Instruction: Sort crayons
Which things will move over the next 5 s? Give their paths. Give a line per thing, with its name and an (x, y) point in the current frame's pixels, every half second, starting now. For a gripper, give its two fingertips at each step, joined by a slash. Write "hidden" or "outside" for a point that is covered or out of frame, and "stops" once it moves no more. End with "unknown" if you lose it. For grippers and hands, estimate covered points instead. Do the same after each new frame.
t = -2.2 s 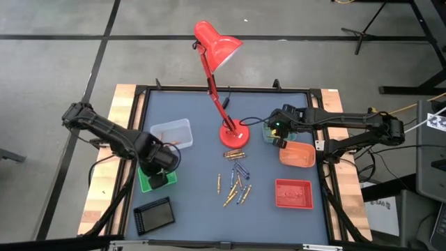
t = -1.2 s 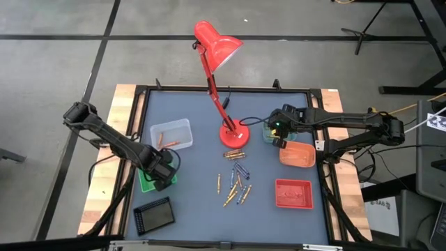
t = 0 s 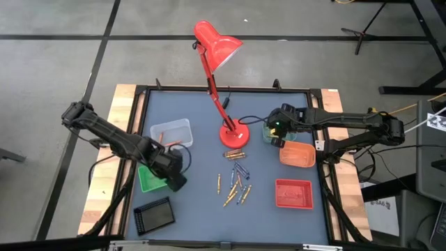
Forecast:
yellow crayon: (219, 183) (219, 183) (219, 183) (219, 183) (219, 183) (218, 183) (218, 183) (217, 183) (206, 176) (179, 168) (164, 169)
robot's left gripper: (175, 180)/(178, 182) (208, 182)/(211, 183) (222, 187)/(225, 189) (220, 187)/(224, 188) (217, 181)/(221, 182) (217, 182)/(221, 183) (217, 185)/(219, 185) (218, 184)/(218, 184) (212, 174)/(212, 174) (178, 164)/(179, 164) (161, 167)/(161, 167)
robot's right gripper: (272, 128)/(274, 124) (272, 128)/(274, 124) (272, 128)/(274, 124) (272, 128)/(274, 124) (272, 128)/(274, 124) (272, 128)/(274, 124) (272, 130)/(273, 126) (272, 131)/(273, 126) (271, 134)/(272, 130) (267, 134)/(268, 129) (255, 136)/(256, 132)

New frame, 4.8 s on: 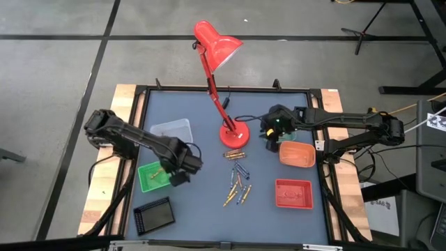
reddish-brown crayon: (237, 158) (237, 158) (237, 158) (237, 158) (237, 158) (237, 158) (237, 158) (237, 158) (237, 158) (247, 156) (256, 154)
robot's left gripper: (168, 166)/(168, 166) (159, 172)/(159, 172) (154, 170)/(154, 170) (153, 167)/(154, 172) (157, 168)/(159, 174) (161, 170)/(163, 176) (162, 170)/(164, 176) (174, 173)/(176, 178) (189, 166)/(191, 171) (195, 158)/(197, 164) (196, 154)/(199, 159)
robot's right gripper: (260, 136)/(261, 132) (249, 133)/(250, 129) (247, 132)/(248, 128) (242, 139)/(243, 136) (239, 155)/(239, 151) (240, 158)/(240, 154) (242, 159)/(242, 155) (243, 158)/(243, 156) (243, 158)/(243, 157) (251, 158)/(251, 157) (266, 152)/(266, 152)

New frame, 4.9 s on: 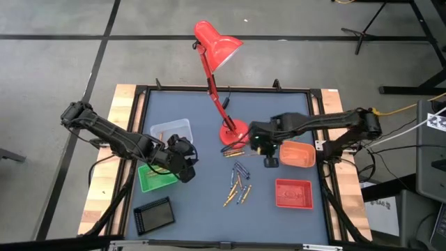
reddish-brown crayon: (254, 154) (265, 153) (266, 156) (264, 157) hidden hidden hidden hidden (267, 154) (283, 153) (287, 155)
robot's right gripper: (260, 153)/(260, 153) (282, 148)/(282, 148) (270, 149)/(270, 148) (266, 158)/(266, 152) (262, 160)/(263, 155) (262, 160)/(262, 155) (262, 158)/(262, 157) (261, 161)/(262, 160) (262, 168)/(262, 167) (284, 155)/(284, 154) (287, 152)/(287, 150)

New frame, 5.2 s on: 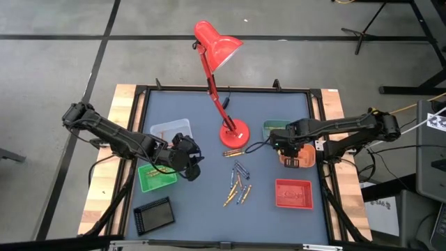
reddish-brown crayon: (288, 155) (292, 160) (295, 162) stops
yellow crayon: (235, 155) (235, 155) (235, 155) (235, 155) (235, 155) (235, 155) (235, 155) (243, 154) (253, 153) (263, 153) hidden
robot's left gripper: (202, 152)/(204, 157) (207, 154)/(210, 159) (209, 149)/(212, 154) (212, 149)/(215, 154) (212, 150)/(215, 154) (212, 149)/(215, 154) (212, 150)/(215, 155) (209, 167)/(211, 172) (209, 172)/(210, 177) (227, 172)/(228, 177) (242, 171)/(244, 176)
robot's right gripper: (287, 153)/(287, 149) (282, 151)/(282, 147) (251, 146)/(251, 141) (242, 153)/(242, 149) (240, 157)/(240, 153) (239, 157)/(239, 153) (240, 155)/(240, 155) (243, 156)/(243, 156) (255, 152)/(255, 151) (270, 151)/(270, 151) (290, 152)/(290, 151)

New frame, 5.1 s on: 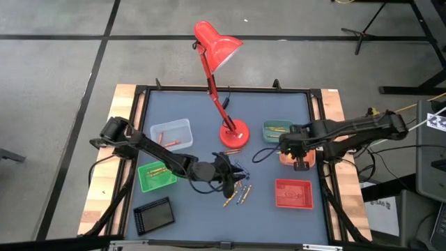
robot's left gripper: (244, 171)/(246, 176) (249, 164)/(251, 169) (247, 164)/(250, 169) (247, 164)/(249, 169) (246, 164)/(248, 169) (246, 164)/(248, 169) (246, 164)/(248, 169) (246, 165)/(249, 170) (239, 160)/(243, 165) (236, 170)/(240, 174) (229, 170)/(234, 174)
robot's right gripper: (291, 153)/(291, 152) (293, 152)/(293, 152) (280, 140)/(280, 140) (281, 132)/(281, 131) (282, 130)/(282, 130) (281, 132)/(282, 131) (282, 131)/(282, 130) stops

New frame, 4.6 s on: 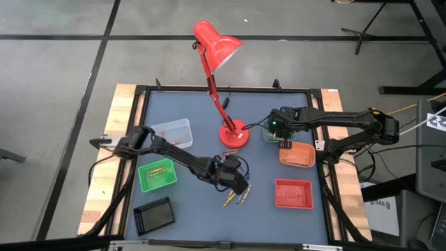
robot's left gripper: (235, 170)/(239, 174) (229, 170)/(233, 174) (231, 173)/(235, 176) (229, 174)/(232, 176) (229, 173)/(230, 173) (228, 179)/(228, 179) (211, 194)/(211, 194) (174, 218)/(174, 218) (157, 217)/(157, 217) (155, 211)/(156, 215) (156, 212)/(158, 218)
robot's right gripper: (279, 132)/(279, 128) (279, 132)/(279, 128) (279, 132)/(279, 128) (278, 132)/(279, 128) (277, 131)/(277, 127) (276, 133)/(276, 129) (275, 135)/(275, 131) (270, 141)/(270, 138) (251, 158)/(249, 154) (245, 169)/(243, 164) (240, 170)/(237, 167)

